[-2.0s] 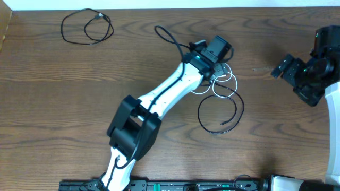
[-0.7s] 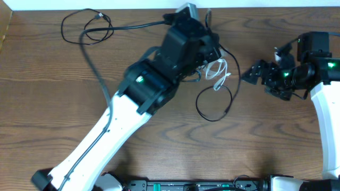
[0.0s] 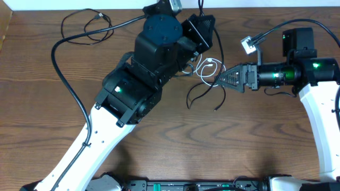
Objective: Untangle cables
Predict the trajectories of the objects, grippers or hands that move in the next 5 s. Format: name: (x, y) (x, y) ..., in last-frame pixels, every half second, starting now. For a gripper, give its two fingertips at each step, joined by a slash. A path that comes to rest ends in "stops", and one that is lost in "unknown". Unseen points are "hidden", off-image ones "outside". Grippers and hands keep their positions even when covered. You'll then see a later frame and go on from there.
black cable: (210, 73) (206, 64) (205, 58) (203, 56) (203, 56) (202, 57) (203, 70) (204, 86) (198, 89) (193, 92) (190, 89)
white cable: (205, 69) (199, 62) (198, 61) (198, 61) (198, 61) (197, 62) (203, 74) (211, 91) (207, 93) (204, 94) (201, 94)
robot's left gripper: (212, 19)/(213, 19) (192, 1)/outside outside outside outside outside (149, 23)/(158, 11) (159, 39)/(180, 32) (183, 49)/(200, 56) (187, 57)/(198, 62) (194, 60)/(195, 61)
robot's right gripper: (216, 79)/(225, 76) (204, 88)/(210, 77) (196, 84)/(206, 73) (199, 79)/(200, 78) (191, 81)/(200, 73) (193, 76)/(193, 76) (194, 72)/(194, 72) (192, 54)/(192, 54) stops

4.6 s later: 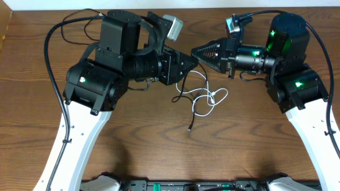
black cable: (192, 93) (190, 88) (187, 83) (187, 59) (178, 47) (163, 40) (149, 40) (130, 34) (118, 45) (114, 37) (88, 59)
white cable: (203, 94) (201, 94) (185, 103) (173, 115) (176, 117) (176, 117) (173, 117) stops
robot's left gripper: (188, 58)/(197, 62) (195, 57)/(196, 57) (184, 42)/(185, 43) outside outside outside outside outside outside outside (47, 23)/(48, 22)
robot's right gripper: (192, 52)/(192, 52) (192, 48)/(193, 53) (214, 53)/(230, 66) (192, 87)/(213, 90) (170, 97)/(193, 98) (196, 106)/(204, 107) (217, 90)/(243, 98) (197, 93)/(217, 92) (202, 95)/(224, 95) (204, 95)/(228, 95) (204, 95)/(228, 95)

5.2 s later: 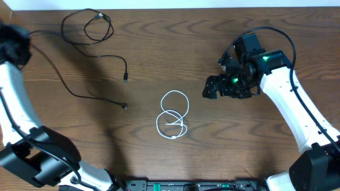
black cable: (77, 68) (56, 81) (56, 85) (56, 84) (55, 78) (55, 67) (55, 69) (55, 69) (55, 69) (57, 66) (58, 66)
robot's left gripper: (23, 34)/(23, 33) outside (1, 111)/(8, 94) (25, 123)/(31, 109) (26, 90)/(26, 89) (22, 97)/(23, 75) (41, 114)/(47, 95) (64, 100)/(75, 84) (74, 97)/(80, 90) (87, 86)/(91, 78) (94, 57)/(94, 49)
robot's right gripper: (204, 95)/(228, 95) (204, 95)/(228, 96) (204, 94)/(228, 95) (205, 96)/(228, 96) (205, 97)/(229, 98) (205, 98)/(229, 99) (202, 94)/(225, 94) (198, 97)/(221, 96) stops

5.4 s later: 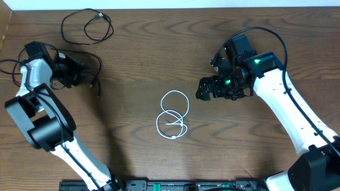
robot's left gripper: (85, 75)/(88, 67) (79, 72)/(87, 64) (82, 76)/(88, 70) (83, 73)/(88, 66) (92, 70)/(92, 70) (91, 60)/(92, 58) (80, 63)/(86, 47) (124, 87)/(141, 73) (155, 119)/(178, 114) (173, 119)/(195, 126) (170, 118)/(185, 134)
robot's right gripper: (197, 96)/(221, 95) (191, 98)/(215, 95) (191, 98)/(214, 95) (191, 97)/(214, 94) (191, 97)/(214, 94) (191, 97)/(214, 94) (192, 96)/(216, 95) (228, 84)/(253, 93) (264, 84)/(291, 95) (263, 83)/(289, 95) (262, 82)/(288, 94)

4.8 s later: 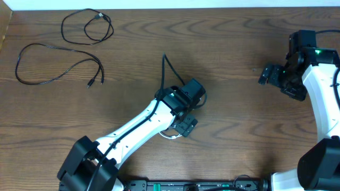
white cable: (173, 117) (173, 117) (184, 111) (186, 102) (170, 96) (167, 91) (175, 86) (170, 85) (168, 87) (175, 89) (185, 88)
robot's left gripper: (169, 115)/(188, 128) (176, 122)/(183, 133) (196, 99)/(197, 100) (191, 67)/(192, 67) (194, 54)/(195, 54) (180, 42)/(181, 42) (166, 32)/(167, 31) (156, 31)/(156, 30) (152, 33)/(153, 32) (136, 65)/(159, 52) (176, 78)/(201, 87)
robot's right gripper: (263, 82)/(289, 94) (262, 82)/(288, 94) (251, 84)/(275, 98) (210, 84)/(219, 87) (206, 86)/(209, 86) (200, 88)/(213, 91) (178, 85)/(193, 90) (174, 89)/(186, 94) (179, 92)/(179, 92) (176, 87)/(176, 87) (182, 78)/(182, 78)

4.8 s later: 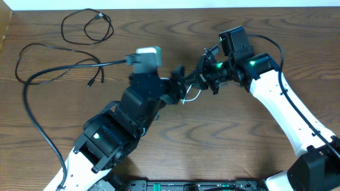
white cable: (182, 89) (191, 87) (194, 86) (193, 88) (192, 89) (192, 89) (191, 90) (162, 98) (147, 100) (137, 108) (97, 106)
robot's left gripper: (157, 68)/(184, 68) (180, 86)/(203, 100) (187, 88)/(205, 102) (185, 86)/(199, 97) (186, 87)/(195, 94) (189, 87)/(193, 90) (193, 84)/(194, 84) (160, 72)/(161, 72) (141, 80)/(142, 80) (128, 85)/(129, 85) (66, 90)/(67, 89)
robot's right gripper: (182, 82)/(182, 82) (191, 71)/(191, 71) (183, 77)/(183, 77) (183, 77)/(183, 77) (181, 79)/(181, 79) (180, 79)/(180, 79) (180, 66)/(189, 85) (207, 56)/(218, 76) (212, 60)/(226, 79) (208, 65)/(224, 82) (208, 66)/(225, 82)

